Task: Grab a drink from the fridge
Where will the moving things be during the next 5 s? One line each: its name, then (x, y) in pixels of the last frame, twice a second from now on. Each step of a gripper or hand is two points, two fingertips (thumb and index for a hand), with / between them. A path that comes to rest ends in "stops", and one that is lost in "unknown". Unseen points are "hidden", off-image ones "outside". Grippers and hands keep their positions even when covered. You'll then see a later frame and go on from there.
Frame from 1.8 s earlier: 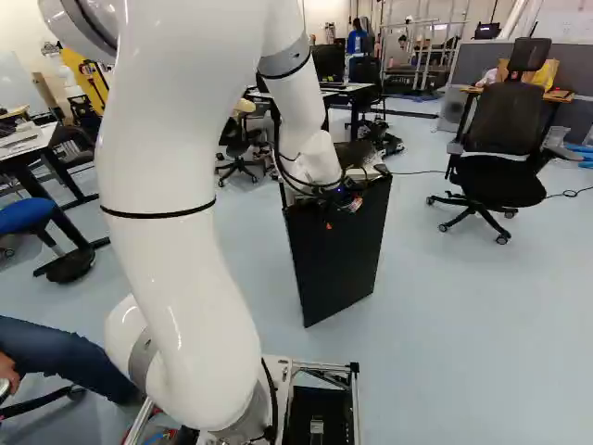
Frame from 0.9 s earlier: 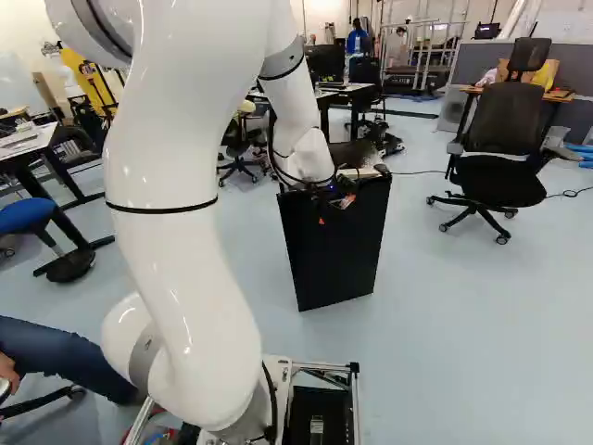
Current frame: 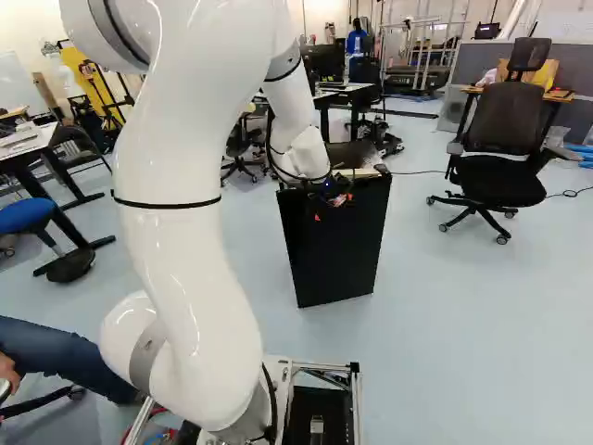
robot gripper: (318, 220)/(351, 197) (316, 217)/(349, 197) (315, 215)/(348, 196) (314, 213)/(347, 194) (314, 211)/(347, 193) (313, 214)/(347, 195) (311, 213)/(346, 196) (309, 204)/(342, 192) (305, 184)/(334, 178) (305, 159)/(332, 159) (306, 147)/(334, 153)

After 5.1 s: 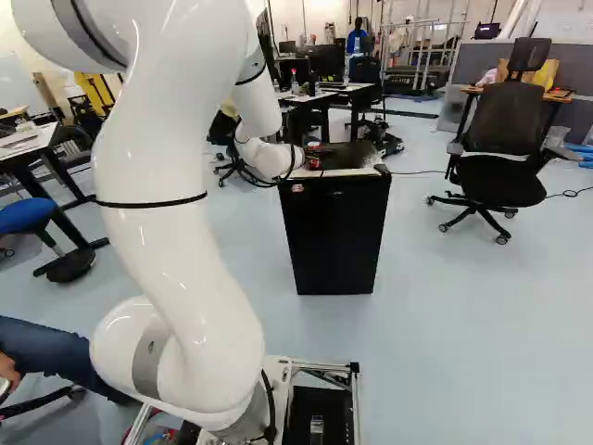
red soda can: (314, 155) (314, 155) (314, 155) (315, 155) (315, 147) (314, 141) (313, 141) (311, 142) (305, 145) (296, 155) (285, 169)
robot gripper: (307, 146)/(334, 153) (307, 150)/(335, 159) (307, 151)/(334, 159) (310, 154)/(324, 159) (309, 147)/(324, 151) (308, 141)/(324, 145) (308, 141)/(323, 145) (305, 142)/(321, 145) (299, 145)/(315, 149) (290, 155)/(307, 159) (279, 168)/(297, 174)
human hand: (16, 376)/(12, 392) (16, 376)/(12, 393) (16, 376)/(12, 393) (16, 376)/(12, 393) (16, 376)/(12, 393) (16, 377)/(12, 393) (17, 377)/(14, 393) (19, 379)/(15, 394) (20, 380)/(16, 395) (13, 390)/(8, 405) outside

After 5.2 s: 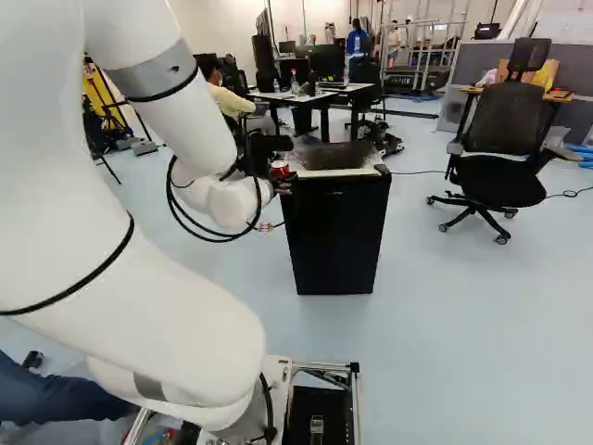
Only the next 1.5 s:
red soda can: (281, 175) (273, 189) (271, 194) (269, 197)
robot gripper: (274, 174)/(293, 180) (266, 188)/(286, 193) (263, 193)/(284, 197) (260, 197)/(283, 201)

